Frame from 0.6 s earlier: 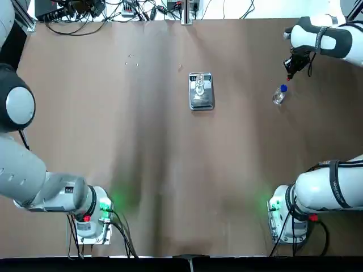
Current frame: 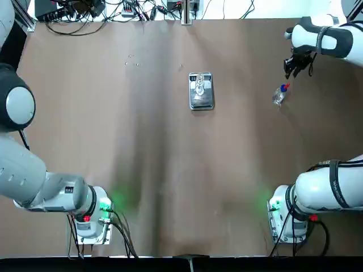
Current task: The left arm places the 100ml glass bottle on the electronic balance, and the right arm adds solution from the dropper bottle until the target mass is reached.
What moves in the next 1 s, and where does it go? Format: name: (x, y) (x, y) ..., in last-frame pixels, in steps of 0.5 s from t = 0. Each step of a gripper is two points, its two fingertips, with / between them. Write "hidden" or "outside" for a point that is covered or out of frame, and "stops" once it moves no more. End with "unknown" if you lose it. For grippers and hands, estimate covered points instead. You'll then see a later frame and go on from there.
right gripper: (287, 79)/(295, 77) (286, 67)/(300, 64) (287, 47)/(306, 44)

